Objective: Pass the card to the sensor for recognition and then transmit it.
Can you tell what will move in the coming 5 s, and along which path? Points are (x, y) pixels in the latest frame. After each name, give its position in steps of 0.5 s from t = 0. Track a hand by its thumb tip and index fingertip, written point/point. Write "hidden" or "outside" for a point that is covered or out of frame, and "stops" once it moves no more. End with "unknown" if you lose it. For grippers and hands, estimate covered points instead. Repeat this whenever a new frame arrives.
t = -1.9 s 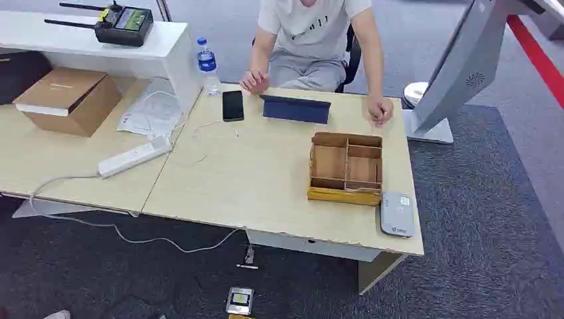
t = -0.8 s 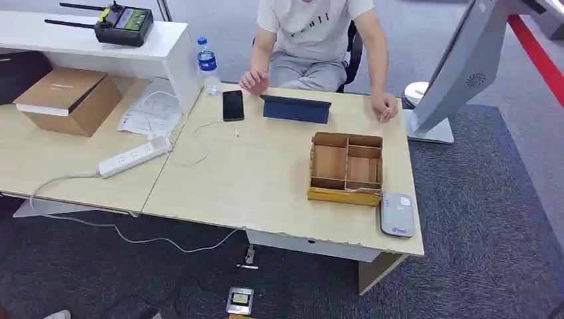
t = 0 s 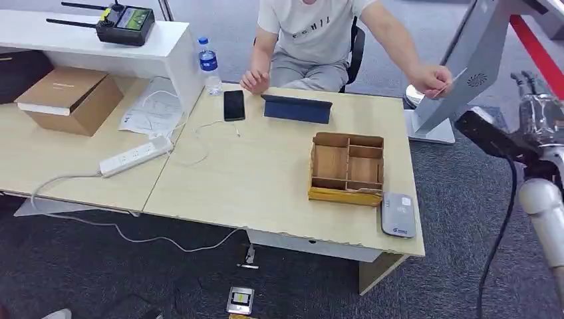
white card: (448, 85) (440, 116) (435, 133) (434, 137) (434, 152) (434, 166) (425, 187) (418, 194) (406, 204) stops
human hand on the left: (268, 78)/(261, 81) (268, 78)/(261, 82) (269, 78)/(262, 82) (271, 79)/(265, 84) (277, 82)/(272, 88) (283, 84)/(279, 92) (280, 81)/(278, 91) stops
human hand on the right: (443, 85)/(450, 86) (443, 112)/(451, 113) (441, 129)/(451, 130) (427, 127)/(438, 129) (400, 122)/(409, 126) (374, 117)/(380, 123) (370, 115)/(375, 122) stops
five-fingered robot hand: (516, 108)/(514, 75) (475, 119)/(472, 88) (446, 131)/(443, 108) (439, 143)/(436, 133) (437, 157)/(434, 147) (436, 171)/(433, 162) (428, 191)/(423, 181) (420, 198)/(414, 188) (409, 208)/(401, 199) (405, 210)/(397, 202) (405, 208)/(396, 200)

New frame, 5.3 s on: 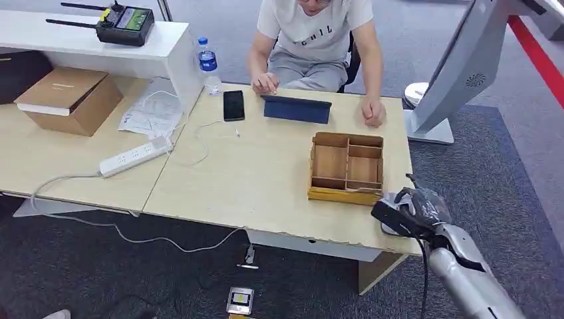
white card: (402, 204) (438, 103) (376, 83) (355, 70) hidden hidden hidden hidden hidden hidden hidden
human hand on the right: (368, 116)/(374, 122) (368, 116)/(374, 122) (367, 110)/(372, 117) (345, 79)/(354, 82) (341, 69)/(349, 76) (345, 76)/(351, 92) (351, 88)/(355, 104) (355, 97)/(359, 107) (351, 101)/(355, 109) (347, 105)/(350, 111) (345, 106)/(348, 112)
five-fingered robot hand: (405, 207)/(396, 199) (441, 108)/(433, 99) (381, 86)/(372, 76) (360, 82)/(353, 65) (352, 86)/(349, 57) (352, 98)/(352, 57) (354, 111)/(351, 66) (361, 121)/(352, 78) (375, 130)/(365, 87) (393, 148)/(383, 102) (408, 186)/(415, 134)

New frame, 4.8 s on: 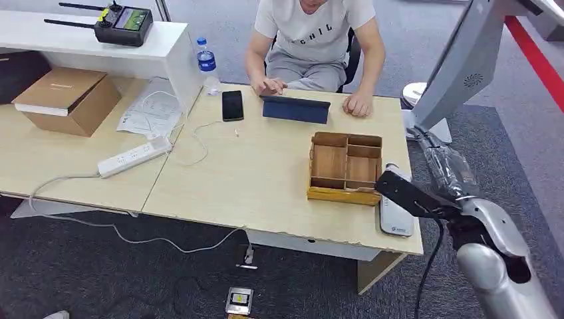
human hand on the left: (285, 85)/(280, 93) (284, 79)/(278, 86) (279, 78)/(272, 85) (275, 78)/(270, 85) stops
five-fingered robot hand: (414, 181)/(408, 130) (398, 194)/(425, 141) (381, 227)/(405, 168) (363, 215)/(375, 159) (345, 204)/(344, 151) (342, 199)/(340, 150) (342, 198)/(339, 154) (357, 200)/(355, 159) (358, 198)/(355, 157) (352, 191)/(348, 153) (351, 189)/(346, 153)

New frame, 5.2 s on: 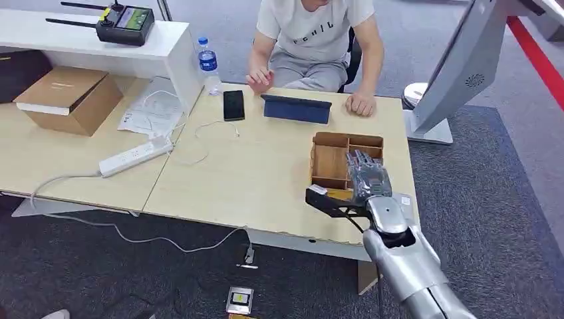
human hand on the left: (272, 77)/(267, 84) (272, 77)/(266, 84) (275, 77)/(271, 87) (281, 82)/(279, 91) (283, 82)/(281, 93) stops
five-fingered robot hand: (351, 189)/(346, 154) (352, 189)/(349, 154) (367, 187)/(365, 153) (371, 185)/(369, 148) (371, 186)/(368, 148) (372, 187)/(369, 152) (373, 190)/(371, 157) (376, 193)/(373, 160) (375, 194)/(371, 162) (369, 195)/(365, 162) (366, 196)/(361, 162)

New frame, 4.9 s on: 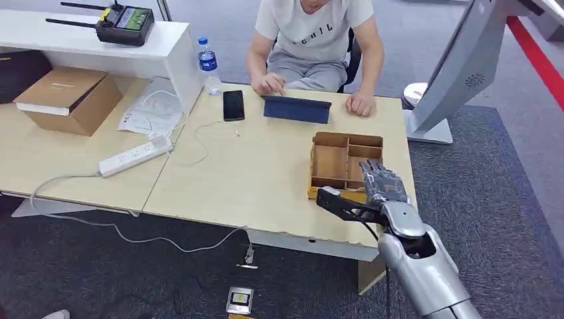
brown card: (363, 190) (363, 190) (363, 190) (363, 190) (363, 190) (368, 195) (369, 197) (369, 200) (370, 202) stops
wooden desk organizer: (346, 168) (346, 168) (346, 168) (346, 168) (346, 168) (347, 175) (348, 179) (348, 184) (348, 187) stops
five-fingered robot hand: (366, 196)/(360, 163) (368, 196)/(364, 163) (371, 197)/(368, 166) (375, 198)/(371, 167) (375, 198)/(371, 168) (374, 199)/(375, 182) (374, 202)/(375, 185) (374, 204)/(375, 189) (375, 206)/(376, 191) (377, 208)/(378, 193) (378, 209)/(380, 195)

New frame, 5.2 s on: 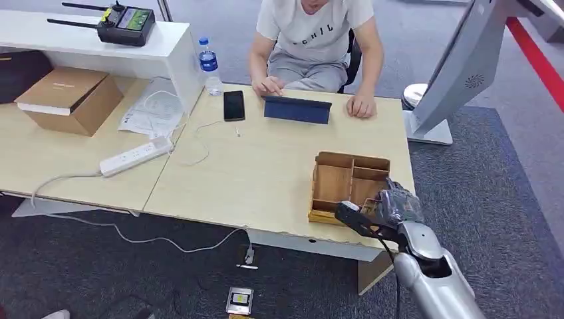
brown card: (373, 205) (381, 199) (388, 190) (389, 183) (391, 165) (385, 119) (373, 88) (376, 93) (376, 92) (373, 89) hidden
human hand on the left: (283, 85)/(280, 94) (282, 84)/(280, 94) (283, 85)/(280, 94) (284, 84)/(281, 94) (283, 82)/(281, 92) (281, 81)/(277, 89) (278, 78)/(272, 85) (276, 78)/(269, 85) (275, 78)/(270, 85) (279, 81)/(274, 88) (285, 85)/(279, 93)
human hand on the right: (348, 108)/(352, 115) (348, 107)/(352, 114) (348, 107)/(352, 114) (348, 107)/(352, 114) (347, 105)/(351, 112) (350, 99)/(355, 105) (354, 91)/(362, 96) (361, 91)/(368, 100) (369, 95)/(375, 106) (363, 91)/(371, 97) (359, 94)/(367, 99)
five-fingered robot hand: (379, 210)/(381, 196) (386, 203)/(388, 189) (392, 193)/(394, 180) (393, 185)/(395, 172) (396, 166)/(397, 152) (392, 119)/(391, 104) (380, 88)/(378, 72) (383, 92)/(381, 75) (384, 91)/(382, 65) (384, 90)/(379, 50) (384, 90)/(380, 50)

